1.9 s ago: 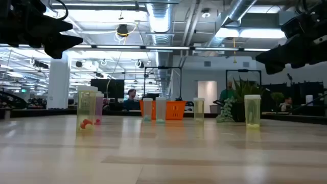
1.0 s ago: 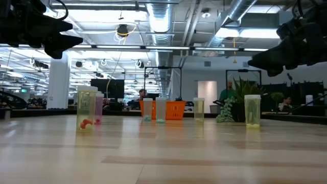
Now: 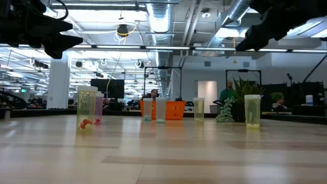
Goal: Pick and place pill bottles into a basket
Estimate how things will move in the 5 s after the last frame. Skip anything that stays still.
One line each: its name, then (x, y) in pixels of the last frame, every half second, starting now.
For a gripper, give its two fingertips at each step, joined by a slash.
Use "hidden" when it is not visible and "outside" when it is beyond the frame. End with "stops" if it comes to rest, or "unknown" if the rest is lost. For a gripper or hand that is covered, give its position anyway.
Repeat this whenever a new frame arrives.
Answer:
yellow pill bottle: (252, 111) (252, 111) (252, 111) (252, 111) (252, 111) (252, 111) (252, 111) (252, 111) (247, 107) (215, 82) (183, 63)
robot's right gripper: (243, 44)/(236, 50) (244, 46)/(238, 51) (259, 61)/(253, 68) (265, 77)/(256, 84) (255, 90)/(248, 95) (255, 90)/(248, 95) (255, 118)/(245, 118) (255, 111)/(247, 112) (253, 111)/(247, 111) (214, 80)/(210, 80) (182, 64)/(181, 64)

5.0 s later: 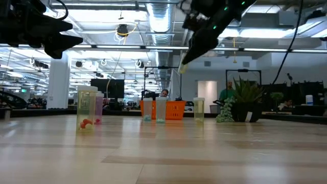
yellow pill bottle: (183, 63) (176, 92) (179, 96) (179, 101) (179, 104) (179, 105) (177, 107) hidden hidden hidden hidden
robot's right gripper: (182, 64)/(181, 64) (174, 93)/(173, 93) (176, 97)/(176, 97) (176, 100)/(176, 101) (177, 104)/(177, 105) (176, 104)/(176, 105) (177, 105)/(176, 105) (171, 77)/(168, 77) (206, 64)/(196, 71) (195, 52)/(189, 61) (204, 73)/(201, 78)

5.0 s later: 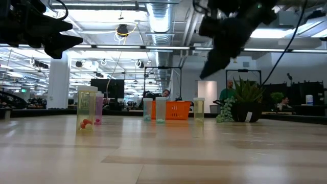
yellow pill bottle: (199, 110) (199, 110) (199, 110) (198, 110) (197, 108) (189, 92) (182, 82) (184, 92) (183, 101) (182, 107) (183, 108)
robot's right gripper: (204, 73)/(201, 78) (203, 90)/(200, 92) (204, 92)/(201, 94) (197, 103)/(194, 104) (196, 103)/(194, 104) (177, 74)/(177, 74) (180, 76)/(180, 77) (182, 84)/(182, 85) (180, 99)/(180, 100) (182, 102)/(183, 102) (182, 101)/(183, 102)

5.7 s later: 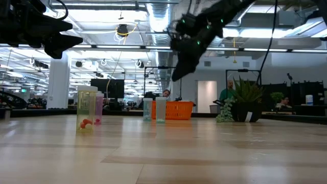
pale green pill bottle: (161, 110) (159, 110) (157, 110) (156, 110) (156, 110) (156, 110) (156, 110) (156, 110) (157, 107) (162, 91) (167, 87)
robot's right gripper: (172, 78)/(173, 81) (166, 71)/(164, 73) (165, 95)/(163, 97) (162, 94)/(159, 96) (154, 84)/(152, 86) (154, 82)/(152, 86) (156, 89)/(154, 92) (155, 104)/(153, 106) (154, 103)/(153, 104) (158, 80)/(158, 81) (169, 83)/(170, 84)

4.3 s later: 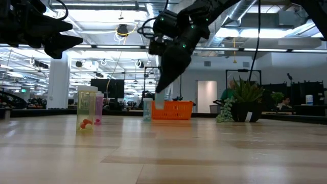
pale green pill bottle: (160, 98) (166, 82) (168, 93) (171, 106) hidden hidden hidden hidden hidden hidden hidden
robot's right gripper: (159, 92)/(158, 93) (165, 81)/(165, 82) (166, 93)/(166, 94) (169, 106)/(170, 106) (168, 104)/(169, 105) (154, 83)/(156, 85) (139, 54)/(137, 59) (155, 23)/(152, 28) (190, 12)/(184, 18) (213, 13)/(205, 19) (236, 2)/(229, 8)

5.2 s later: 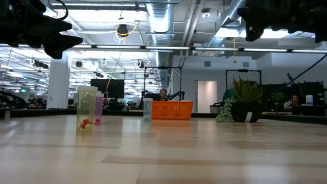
robot's left gripper: (82, 40)/(72, 28) (82, 40)/(72, 28) (82, 40)/(72, 28) (82, 40)/(72, 28) (82, 40)/(72, 28) (82, 39)/(72, 27) (81, 38)/(70, 24) (105, 52)/(104, 49) (143, 72)/(148, 67) (144, 91)/(150, 91) (142, 91)/(149, 92)
robot's right gripper: (244, 5)/(237, 11) (261, 11)/(254, 17) (267, 28)/(260, 33) (267, 42)/(260, 47) stops

